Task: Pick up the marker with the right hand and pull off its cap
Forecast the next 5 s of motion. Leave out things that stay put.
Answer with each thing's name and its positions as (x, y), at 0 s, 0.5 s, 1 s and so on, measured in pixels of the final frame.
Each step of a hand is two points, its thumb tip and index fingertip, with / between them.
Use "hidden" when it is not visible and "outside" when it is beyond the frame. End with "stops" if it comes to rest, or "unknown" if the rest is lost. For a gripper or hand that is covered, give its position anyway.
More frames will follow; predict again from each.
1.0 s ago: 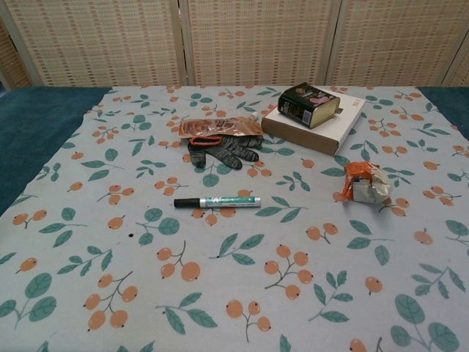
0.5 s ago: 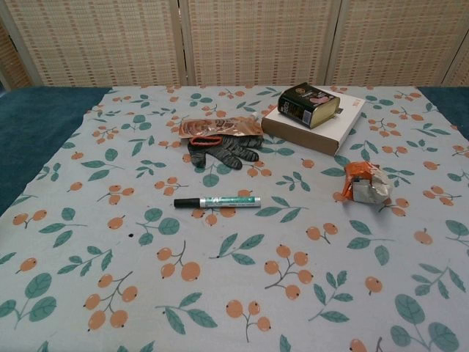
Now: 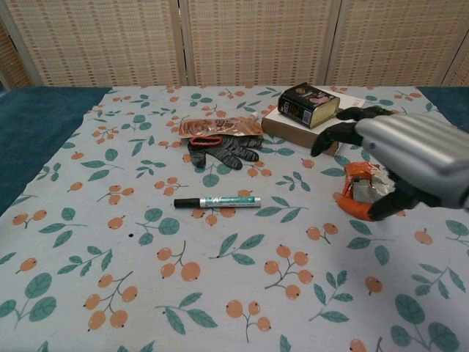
green and silver marker: (228, 202) (228, 202) (228, 202) (227, 205) (227, 208) (226, 211) (226, 213) (225, 191) (229, 175) (227, 175) (226, 177)
black marker cap: (187, 203) (187, 203) (187, 203) (186, 205) (186, 208) (185, 212) (184, 213) (181, 193) (184, 175) (181, 173) (180, 176)
left robot hand: outside outside outside outside outside outside outside (0, 189)/(34, 161) (135, 196)/(154, 166) (165, 184)/(175, 163) (174, 182)/(182, 162)
right robot hand: (338, 201)/(314, 154) (245, 210)/(233, 185) (226, 210)/(224, 197) (226, 211)/(223, 198) (228, 214)/(225, 202) (227, 217)/(225, 205) (226, 219)/(224, 208) (228, 198)/(224, 186) (232, 182)/(229, 169) (228, 182)/(225, 169) (226, 184)/(222, 171)

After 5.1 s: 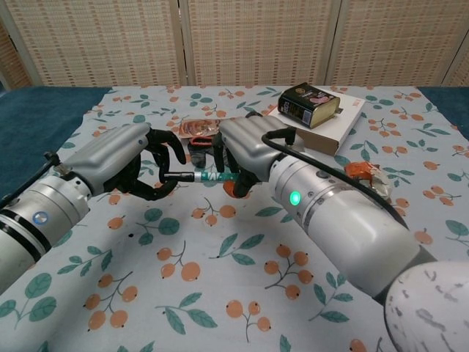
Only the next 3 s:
green and silver marker: (226, 177) (224, 176) (220, 172) (218, 168) (220, 168) (224, 172) (231, 189)
black marker cap: (180, 177) (178, 174) (177, 160) (172, 158) (173, 154) (166, 155) (152, 180)
left robot hand: (175, 182)/(183, 162) (174, 178)/(177, 167) (172, 164)/(174, 153) (168, 162)/(170, 151) (168, 158)/(170, 147) (162, 159)/(163, 149) (148, 183)/(150, 174)
right robot hand: (226, 184)/(221, 172) (224, 183)/(219, 170) (219, 180)/(215, 166) (216, 175)/(213, 162) (220, 176)/(217, 162) (227, 181)/(225, 168) (237, 197)/(233, 185)

